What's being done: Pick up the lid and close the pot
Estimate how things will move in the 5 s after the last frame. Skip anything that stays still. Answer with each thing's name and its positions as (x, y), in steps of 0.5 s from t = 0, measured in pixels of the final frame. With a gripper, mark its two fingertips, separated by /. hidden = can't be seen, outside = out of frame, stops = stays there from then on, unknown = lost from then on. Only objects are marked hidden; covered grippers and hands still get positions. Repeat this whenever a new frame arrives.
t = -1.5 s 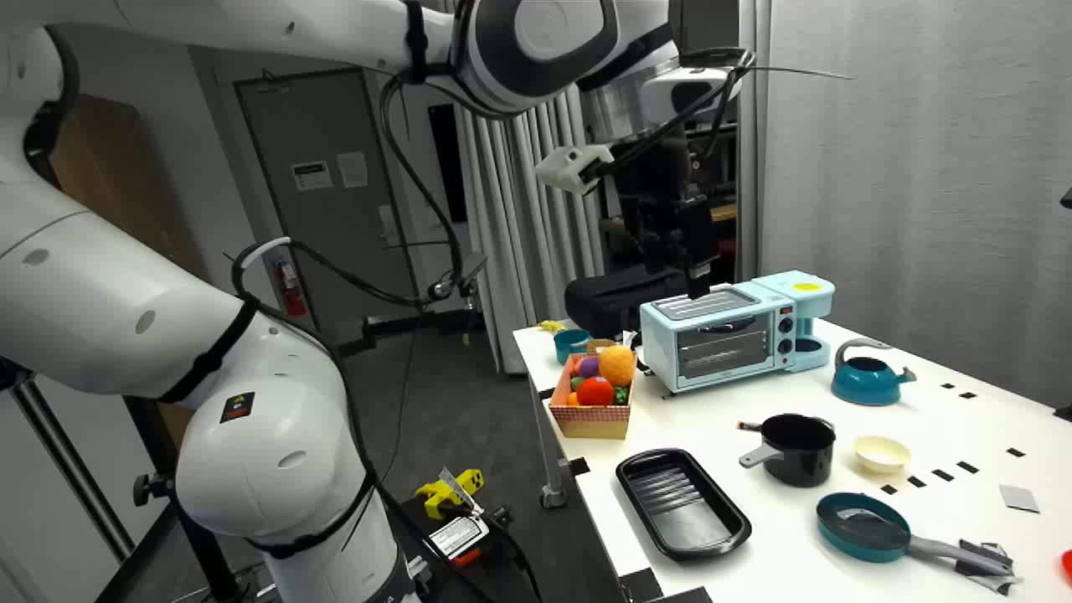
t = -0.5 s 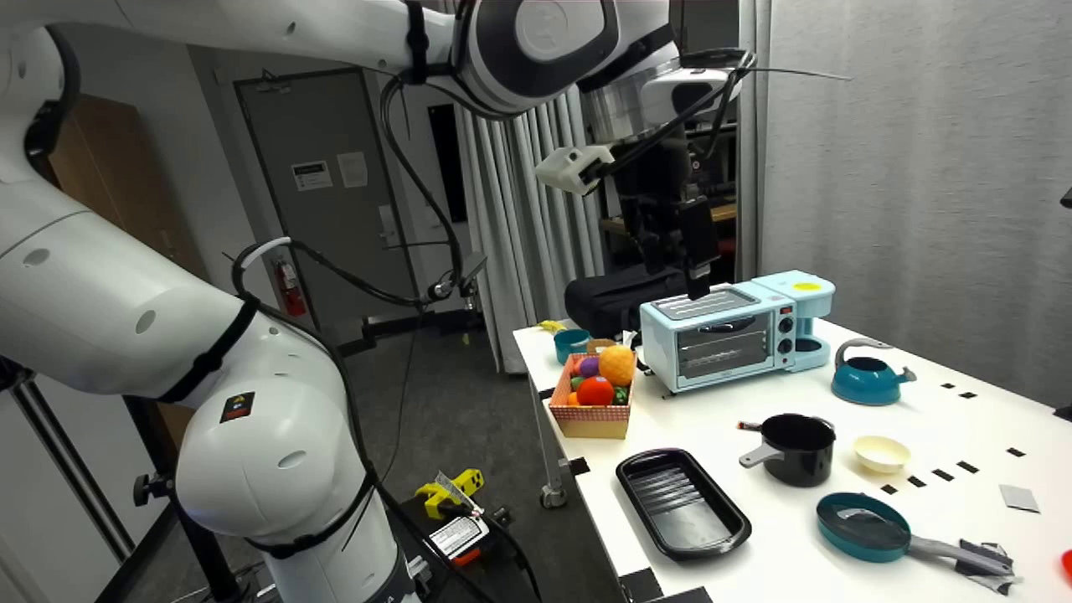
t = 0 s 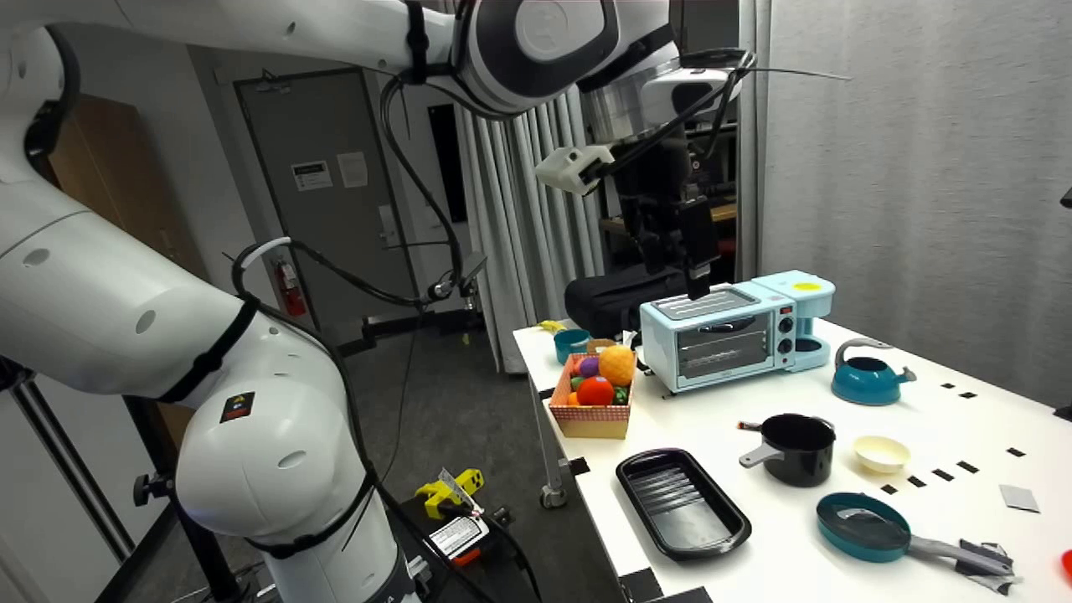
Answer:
gripper: (702, 295)/(661, 274) (702, 295)/(661, 274) (702, 295)/(661, 274) (693, 289)/(655, 269) (626, 254)/(606, 246) (631, 253)/(611, 246) (631, 255)/(612, 247) (672, 281)/(652, 272) (746, 350)/(723, 336) (778, 382)/(753, 367) (778, 381)/(754, 365)

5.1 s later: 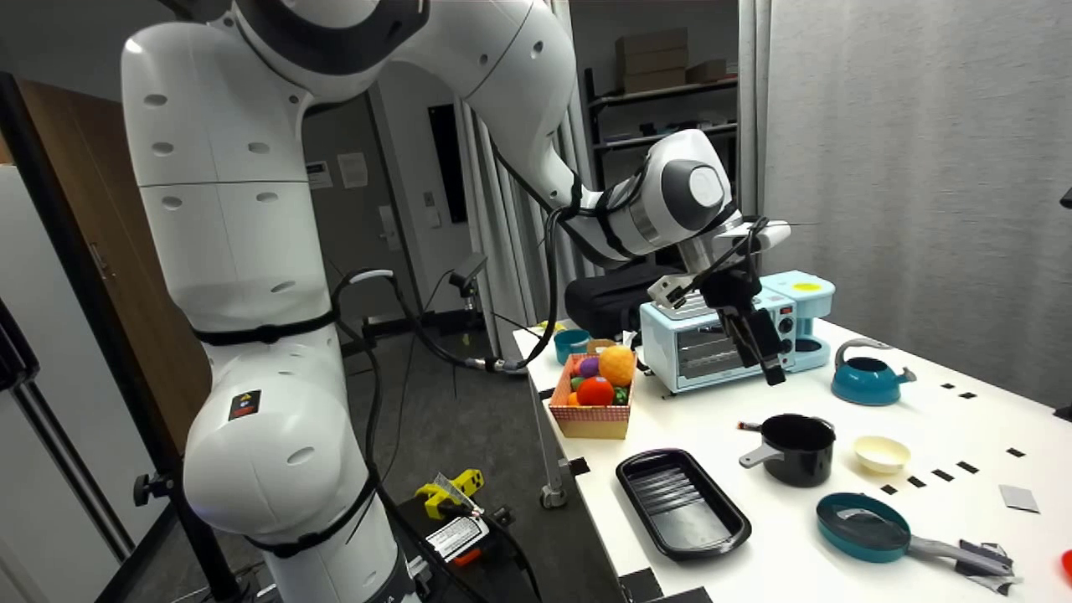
glass lid with black knob: (869, 528) (869, 528) (869, 528) (869, 528) (869, 528) (869, 528) (869, 528) (869, 528) (871, 525) (876, 517) (881, 509)
gripper: (778, 381)/(754, 365) (779, 383)/(755, 367) (791, 405)/(769, 386) (826, 426)/(797, 402) (854, 443)/(820, 419) (869, 472)/(833, 446) (875, 492)/(841, 466) (887, 518)/(851, 491) (883, 538)/(847, 512) (878, 535)/(854, 517) (871, 526)/(865, 522)

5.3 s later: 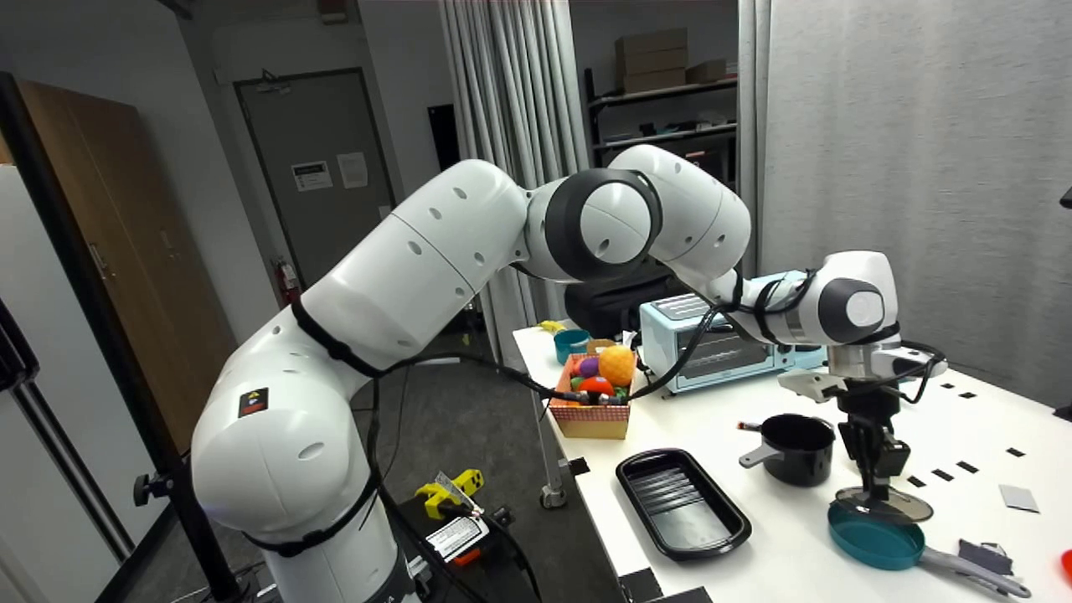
glass lid with black knob: (884, 504) (863, 456) (830, 416) (812, 420) (796, 430) stops
gripper: (881, 501)/(875, 497) (871, 428)/(866, 424) (829, 407)/(824, 404) (803, 419)/(798, 416) (795, 428)/(790, 425) (800, 430)/(783, 420) (811, 409)/(781, 391) (827, 367)/(792, 349) (837, 338)/(798, 320) (837, 329)/(796, 309) (835, 331)/(794, 311)

